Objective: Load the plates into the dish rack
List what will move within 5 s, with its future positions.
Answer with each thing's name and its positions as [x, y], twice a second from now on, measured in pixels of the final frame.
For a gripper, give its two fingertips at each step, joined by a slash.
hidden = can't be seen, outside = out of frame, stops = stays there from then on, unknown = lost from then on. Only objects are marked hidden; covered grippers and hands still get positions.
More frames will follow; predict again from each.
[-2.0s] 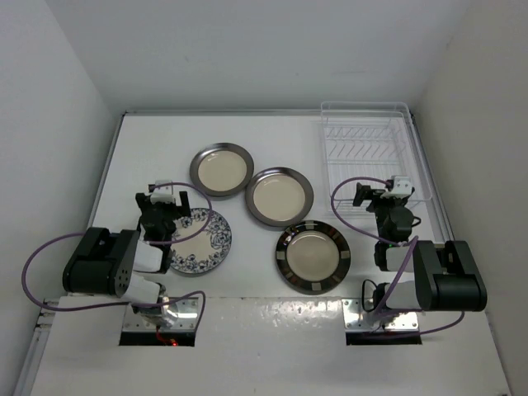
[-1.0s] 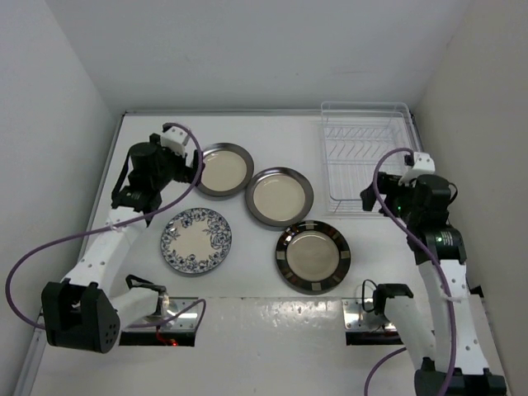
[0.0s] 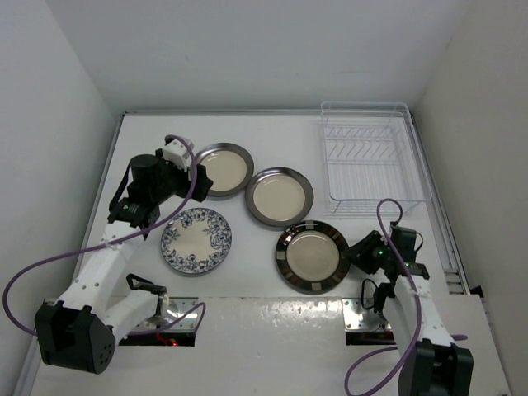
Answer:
dark striped-rim plate: [313, 257] [313, 257] [308, 252] [314, 246] [320, 228] [337, 182] [374, 115] [414, 108] [418, 119] [407, 127] [399, 131]
robot's left gripper: [187, 169]/[213, 181] [190, 171]/[215, 182] [191, 171]/[216, 182] [192, 171]/[216, 181] [193, 173]/[215, 182] [196, 183]/[216, 191] [189, 183]/[210, 190] [188, 188]/[208, 193] stops
robot's right gripper: [343, 252]/[349, 259] [341, 250]/[346, 258] [339, 252]/[339, 252] [344, 245]/[344, 245] [353, 223]/[353, 224] [360, 177]/[360, 177] [397, 89]/[397, 89] [442, 95]/[443, 95] [442, 98]/[443, 98] [426, 107]/[427, 107] [408, 111]/[409, 111]

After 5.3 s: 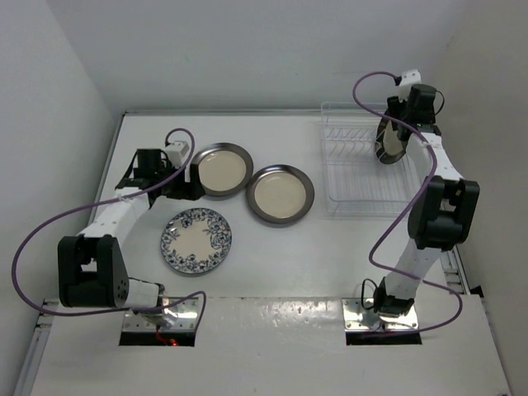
blue floral plate: [196, 241] [196, 241] [196, 241] [202, 248] [202, 259] [205, 234] [208, 218] [212, 201] [217, 190] [253, 151] [334, 105]
robot's left gripper: [183, 189]/[204, 192] [173, 178]/[194, 185] [170, 214]/[182, 226] [175, 231]/[178, 236] [181, 249]/[181, 249] [184, 209]/[184, 209] [189, 192]/[189, 192] [194, 181]/[194, 181] [197, 167]/[197, 168] [182, 136]/[196, 147] [130, 109]/[159, 124]
robot's right gripper: [402, 118]/[424, 113] [412, 103]/[447, 99] [372, 119]/[407, 112] [311, 182]/[339, 168] [293, 205]/[319, 190] [262, 230]/[280, 217] [243, 215]/[258, 208] [230, 206]/[241, 200] [237, 199]/[238, 198] [259, 166]/[261, 165] [355, 114]/[358, 114]

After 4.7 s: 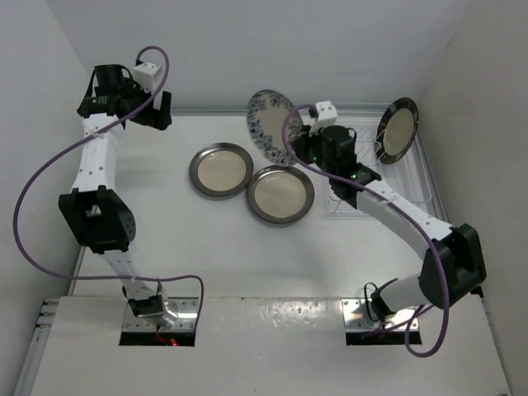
blue floral plate: [276, 128] [370, 98] [388, 126] [383, 133] stops
grey-rimmed cream plate: [221, 170] [221, 170] [221, 170] [221, 170] [221, 170] [221, 170] [222, 170] [227, 171] [217, 150] [230, 145] [254, 144]
robot's left gripper: [146, 111]/[172, 121] [125, 89]/[156, 103] [157, 139]/[182, 148] [166, 150]/[190, 159] [178, 170]/[200, 176] [190, 169]/[202, 169] [199, 169]/[205, 168] [203, 168]/[204, 168] [195, 137]/[196, 137] [210, 130]/[210, 130] [228, 127]/[229, 127]
robot's right gripper: [295, 141]/[298, 140] [394, 113]/[397, 113] [405, 136]/[408, 136] [395, 146]/[398, 147] [385, 138]/[409, 144] [389, 130]/[418, 138] [390, 140]/[422, 148] [380, 145]/[412, 150] [310, 161]/[335, 156] [273, 155]/[293, 153] [274, 146]/[283, 147]

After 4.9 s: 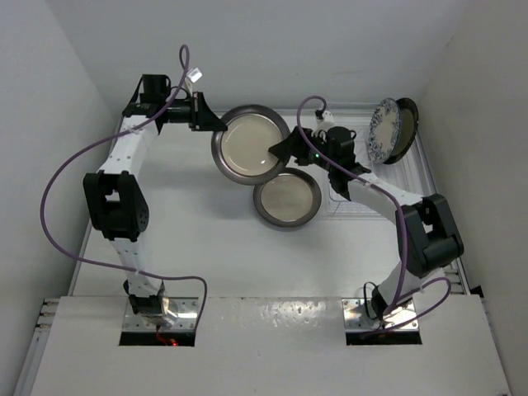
grey-rimmed cream plate: [252, 144] [264, 143] [276, 141] [341, 114] [369, 112] [376, 110] [380, 111] [375, 128] stops
robot's left gripper: [227, 126]/[227, 126] [229, 129]/[231, 129] [210, 112]/[228, 116] [174, 135]/[199, 142] [174, 138]/[200, 145] [174, 138]/[199, 145] [177, 139]/[202, 146] [178, 138]/[202, 147] [186, 144]/[209, 153] [235, 185]/[251, 192] [248, 186]/[263, 189]
robot's right gripper: [271, 148]/[287, 149] [278, 147]/[279, 147] [297, 146]/[298, 146] [363, 106]/[364, 106] [392, 111]/[394, 111] [399, 99]/[401, 99] [399, 107]/[400, 107] [396, 114]/[397, 114] [392, 126]/[393, 126] [380, 128]/[402, 131] [381, 117]/[413, 122]

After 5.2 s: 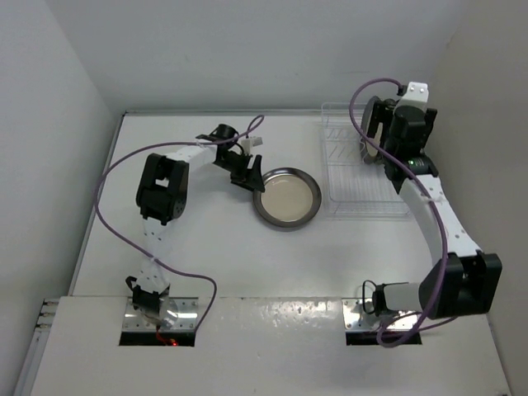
grey-rimmed cream plate: [287, 197] [290, 202] [285, 193] [282, 175] [285, 177] [299, 163] [335, 128] [363, 112] [366, 125] [366, 129] [366, 130]
robot's left gripper: [254, 190]/[265, 191] [270, 198]/[270, 198] [264, 166]/[264, 166] [262, 156]/[262, 157] [264, 155]/[264, 156] [251, 141]/[265, 151] [219, 127]/[242, 138] [215, 132]/[238, 142] [215, 134]/[238, 144] [215, 137]/[237, 147] [215, 139]/[238, 149]
robot's right gripper: [381, 121]/[415, 126] [380, 133]/[415, 138] [328, 173]/[352, 168] [310, 179]/[328, 175] [305, 175]/[306, 175] [317, 170]/[318, 170] [363, 119]/[364, 119] [382, 107]/[384, 107] [379, 104]/[380, 104] [376, 130]/[378, 130] [380, 139]/[381, 139]

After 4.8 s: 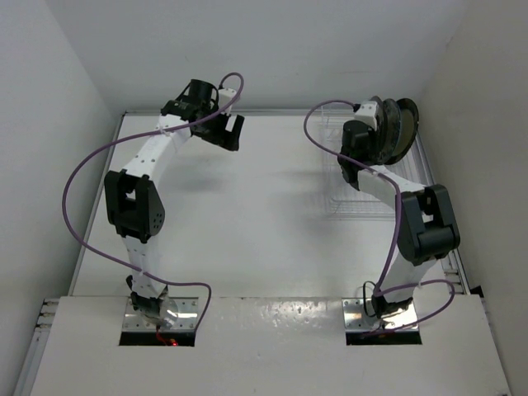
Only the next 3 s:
robot's left gripper: [215, 138]/[238, 148] [216, 140]/[238, 149] [217, 140]/[239, 150] [217, 140]/[239, 150] [199, 139]/[223, 151] [179, 187]/[203, 201] [175, 192]/[199, 206]
robot's right gripper: [379, 137]/[380, 137] [373, 135]/[387, 139] [378, 126]/[398, 131] [374, 118]/[407, 125] [347, 190]/[377, 189] [344, 238]/[371, 247] [344, 240]/[369, 252]

